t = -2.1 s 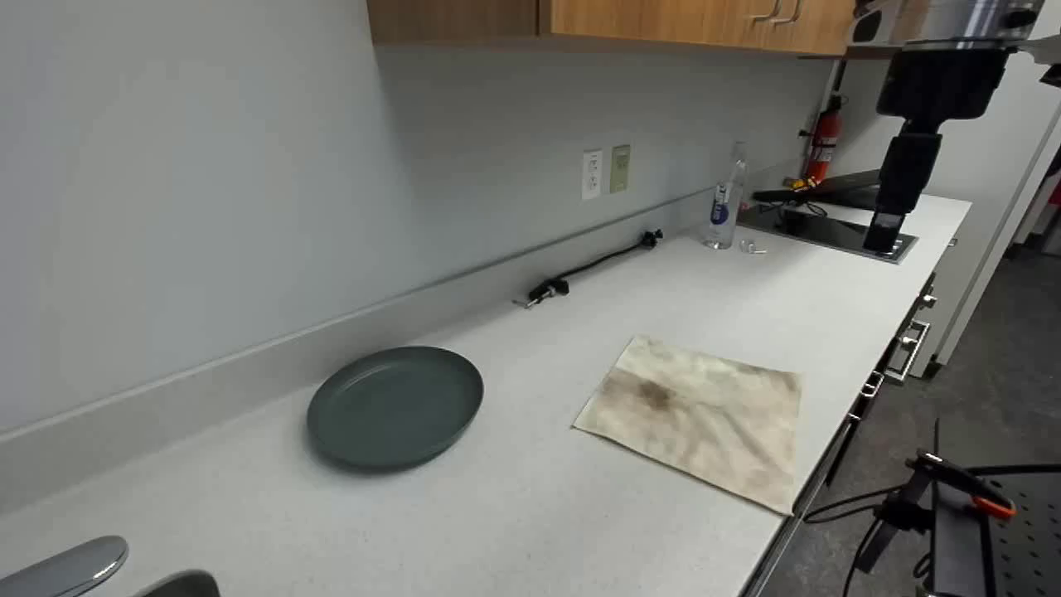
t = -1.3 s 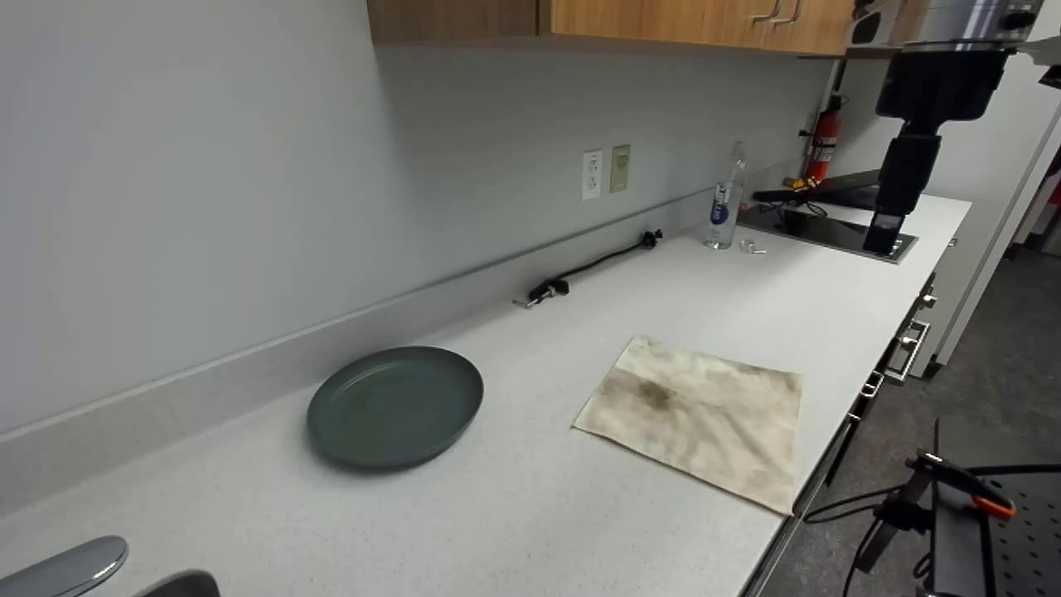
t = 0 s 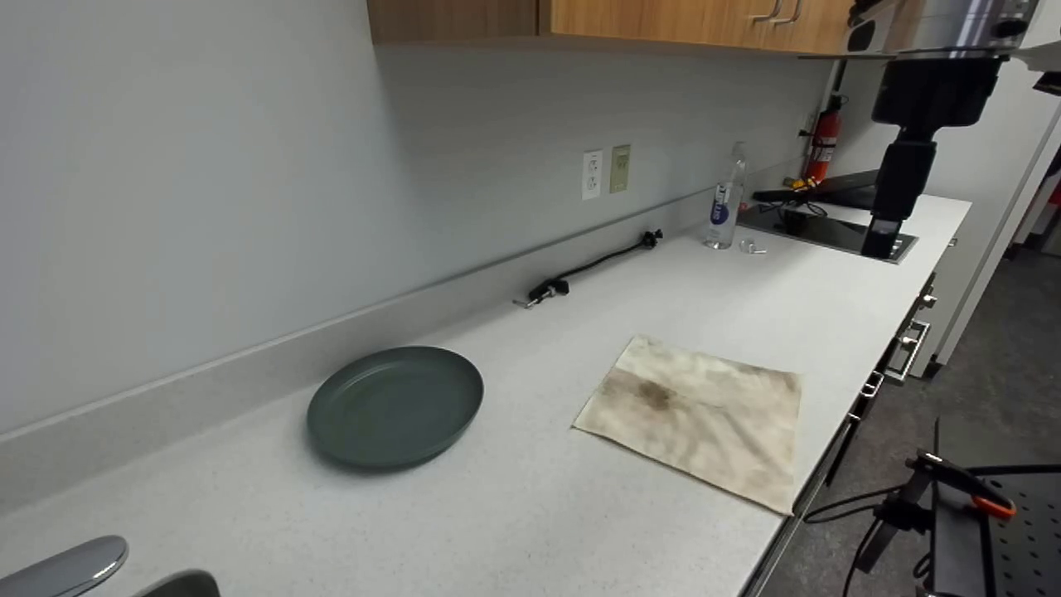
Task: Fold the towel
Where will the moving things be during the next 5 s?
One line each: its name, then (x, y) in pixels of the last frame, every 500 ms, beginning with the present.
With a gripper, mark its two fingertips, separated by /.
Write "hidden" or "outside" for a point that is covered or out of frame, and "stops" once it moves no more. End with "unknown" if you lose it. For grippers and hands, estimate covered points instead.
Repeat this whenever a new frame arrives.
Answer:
gripper: (880, 230)/(874, 252) (875, 250)/(862, 269) (858, 284)/(836, 302) (843, 299)/(816, 316) (842, 299)/(815, 315) (843, 301)/(817, 317) (841, 307)/(816, 323) (831, 311)/(806, 328) (830, 311)/(806, 328) (831, 316)/(807, 333) (819, 326)/(795, 345)

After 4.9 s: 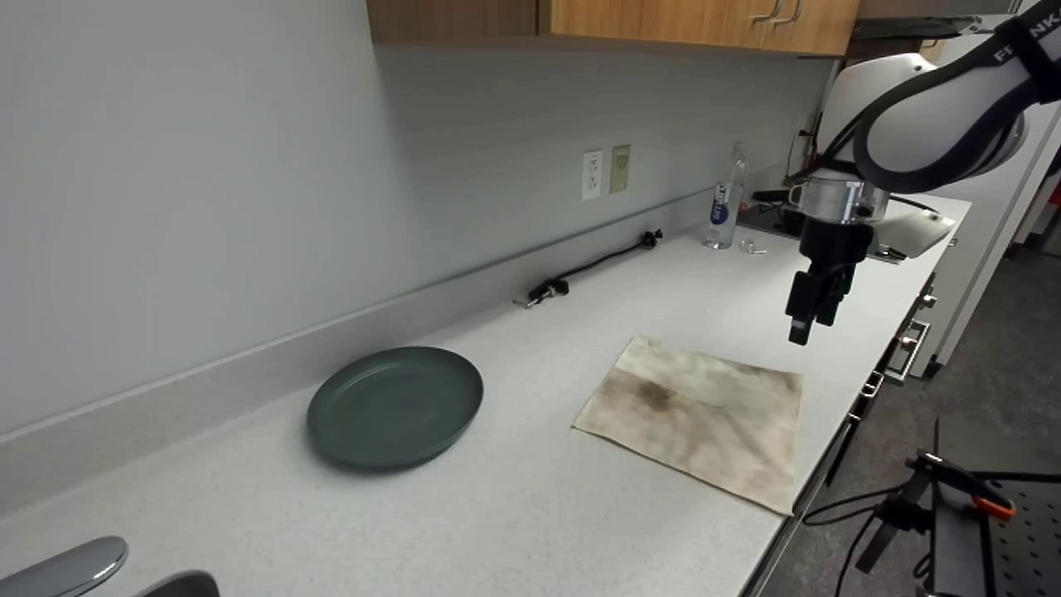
gripper: (823, 323)/(799, 341) (810, 332)/(785, 351) (812, 337)/(787, 355) (806, 352)/(782, 368) (800, 357)/(776, 372) (800, 359)/(777, 374) (804, 361)/(781, 376) (803, 361)/(781, 375) (802, 360)/(780, 374) (802, 373)/(780, 388) (803, 377)/(780, 392)

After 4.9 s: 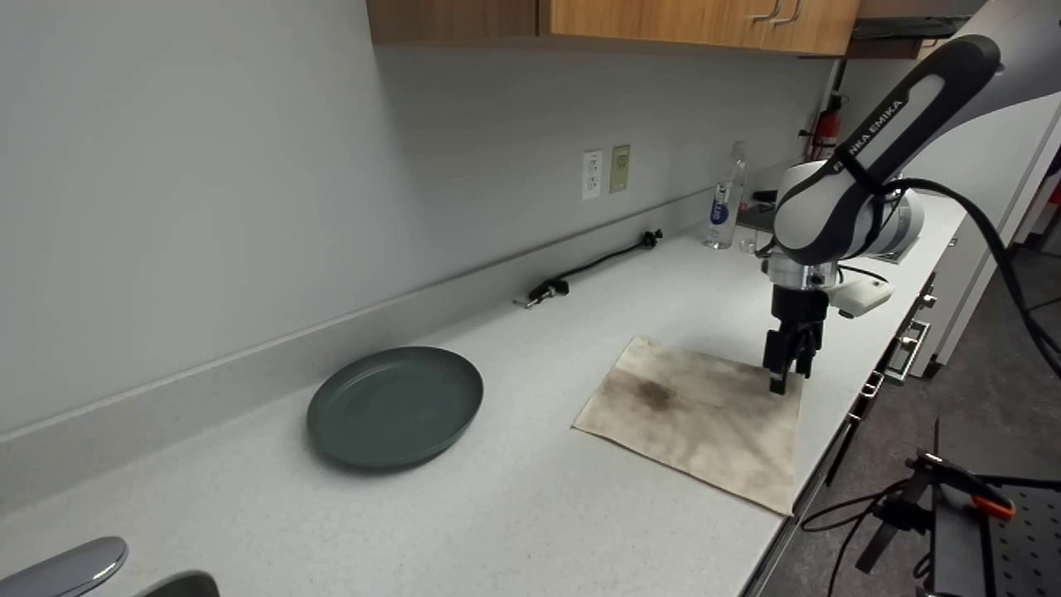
stained beige towel: (703, 416) (703, 416) (703, 416) (703, 416) (703, 416) (703, 416) (703, 416) (703, 416) (707, 409) (711, 401) (713, 397)
gripper: (803, 377)/(780, 392) (807, 385)/(793, 394) (804, 384)/(804, 385) (812, 380)/(808, 384) (816, 373)/(796, 387) (814, 374)/(786, 392) (805, 387)/(783, 399) (792, 391)/(787, 394) (790, 380)/(790, 381) (789, 341)/(788, 341) (780, 330)/(779, 330)

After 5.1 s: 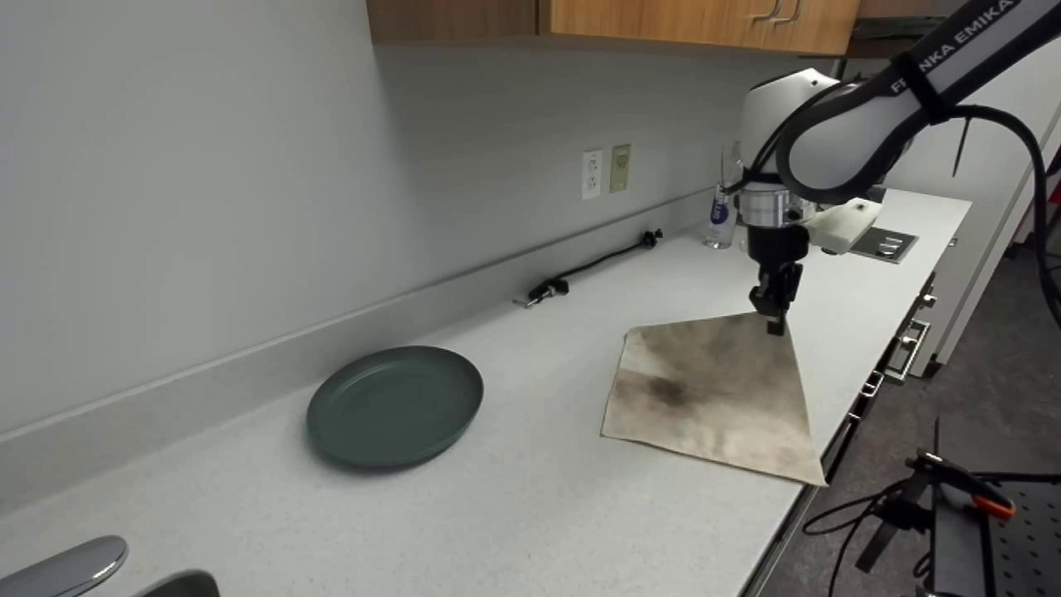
stained beige towel: (713, 396) (709, 402) (695, 406) (694, 412) (693, 418) stops
gripper: (777, 332)/(777, 333) (754, 351)/(754, 352) (727, 358)/(726, 359) (696, 369)/(695, 370) (683, 388)/(683, 389) (674, 390)/(674, 391) (665, 397)/(665, 398) (661, 394)/(659, 398) (656, 397)/(655, 398) (653, 393)/(649, 401) (658, 378)/(642, 407)

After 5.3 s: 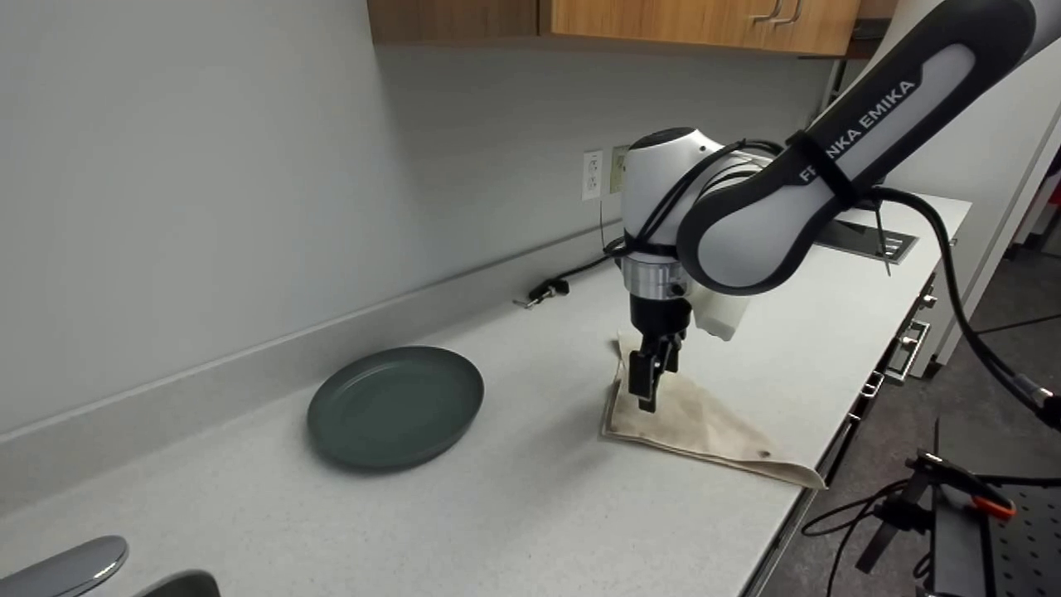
stained beige towel: (688, 421) (688, 421) (688, 421) (688, 421) (688, 421) (689, 420) (690, 418) (691, 416) (700, 413) (728, 417) (740, 416)
gripper: (669, 370)/(648, 406) (715, 366)/(695, 402) (764, 376)/(745, 412) (790, 403)/(774, 441) (795, 419)/(774, 454) (798, 431)/(777, 465) (796, 449)/(780, 477) (787, 457)/(784, 463) (802, 446)/(801, 448) (844, 434)/(844, 436) (878, 422)/(877, 423)

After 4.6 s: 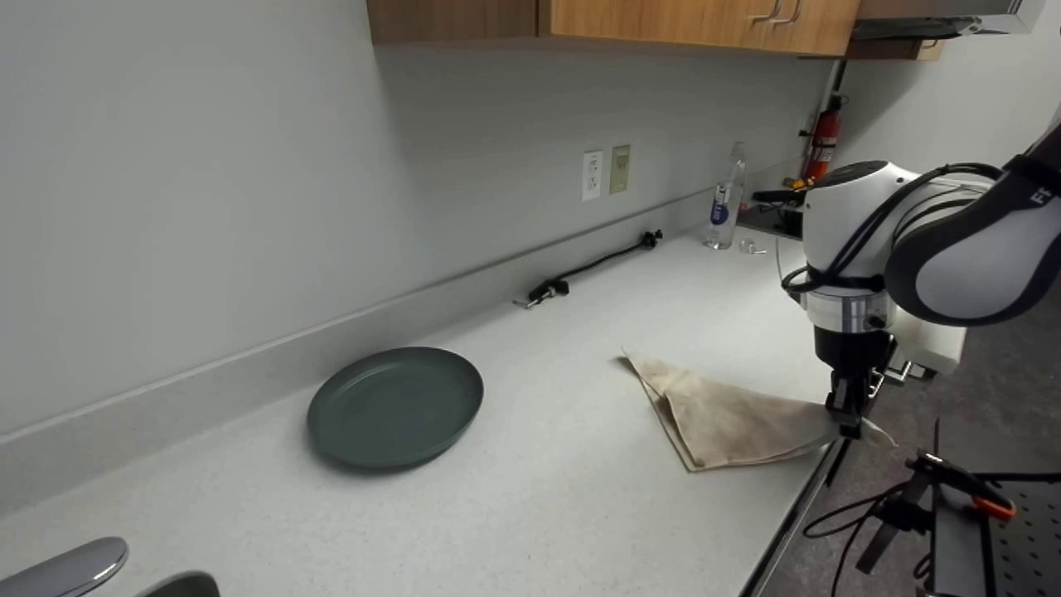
stained beige towel: (734, 418) (742, 416) (749, 413) (755, 411) (740, 409) (727, 408) (724, 410) stops
gripper: (851, 431)/(851, 433) (883, 417)/(882, 419) (877, 385)/(876, 387) (820, 361)/(819, 362) (772, 361)/(771, 362) (736, 351)/(735, 352) (727, 364)/(726, 365) (723, 359)/(716, 366) (731, 345)/(706, 368) (731, 335)/(699, 363) (737, 350)/(723, 362)

